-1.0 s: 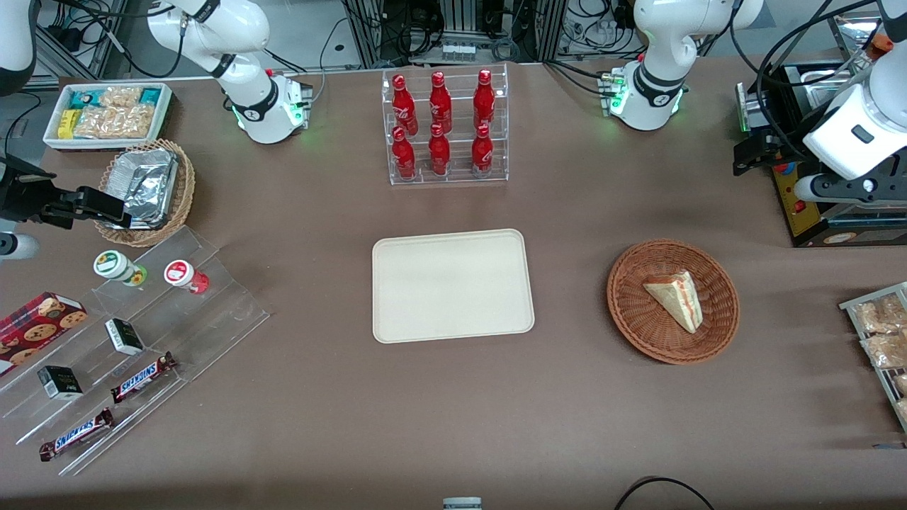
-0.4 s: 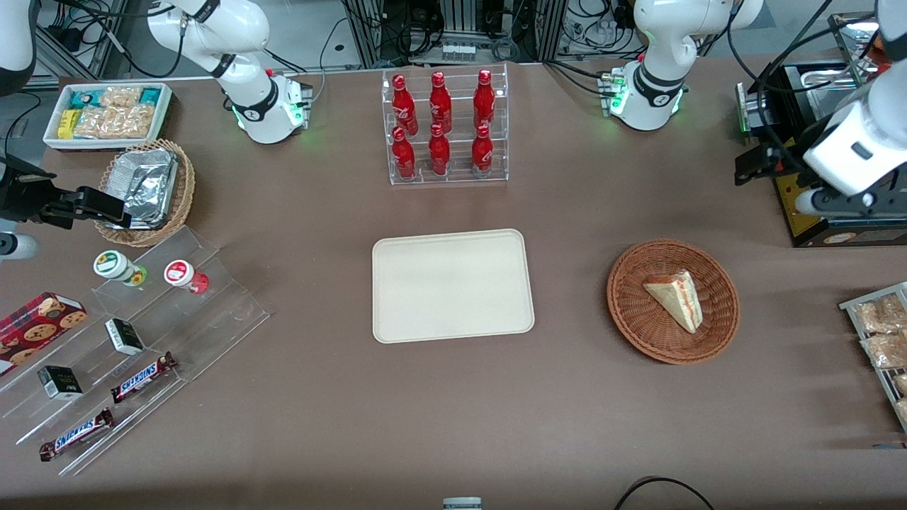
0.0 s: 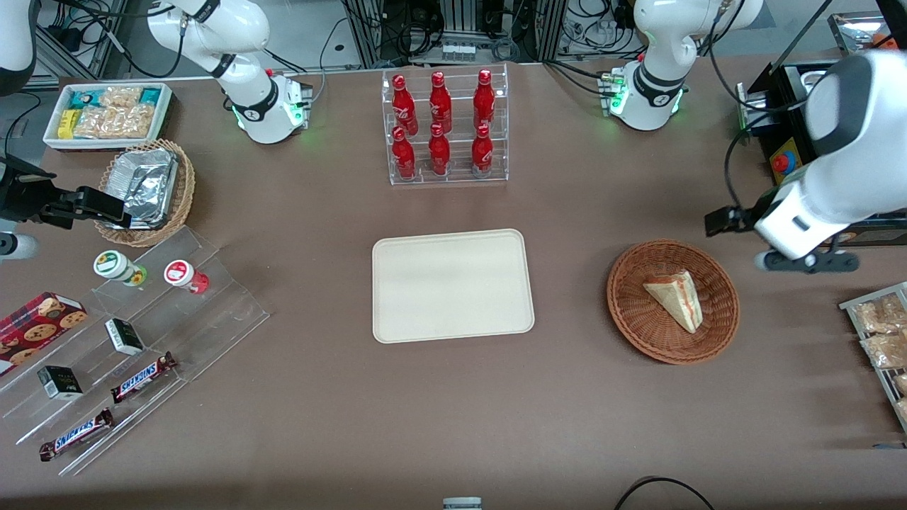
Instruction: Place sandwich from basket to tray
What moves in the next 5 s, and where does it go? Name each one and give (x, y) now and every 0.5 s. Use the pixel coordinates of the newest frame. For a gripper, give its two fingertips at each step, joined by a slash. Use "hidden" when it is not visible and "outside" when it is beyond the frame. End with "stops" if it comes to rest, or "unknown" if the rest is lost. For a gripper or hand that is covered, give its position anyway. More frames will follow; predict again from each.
wrapped triangular sandwich: (677, 299) (677, 299) (677, 299) (677, 299) (677, 299) (677, 299) (681, 294) (641, 293) (581, 295) (521, 296) (470, 296)
gripper: (710, 232)/(760, 232) (684, 264)/(728, 264) (673, 281)/(713, 274) (670, 297)/(700, 273) (668, 298)/(697, 275) (662, 300)/(688, 279) (672, 286)/(683, 279) (642, 279)/(649, 277) (561, 270)/(569, 270) (497, 274)/(504, 274) (465, 278)/(472, 278)

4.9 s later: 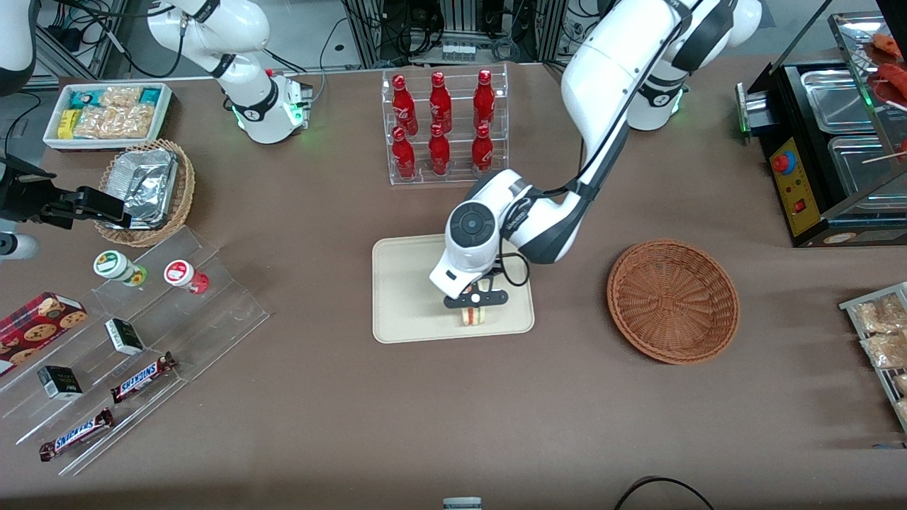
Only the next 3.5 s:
wrapped triangular sandwich: (472, 297) (461, 288) stops
gripper: (469, 279)/(477, 278) (455, 271)/(462, 270) (455, 271)/(463, 270) (438, 275)/(469, 271) (442, 270)/(483, 264) (489, 282)/(534, 275) (556, 285)/(604, 280) (638, 259)/(688, 260)

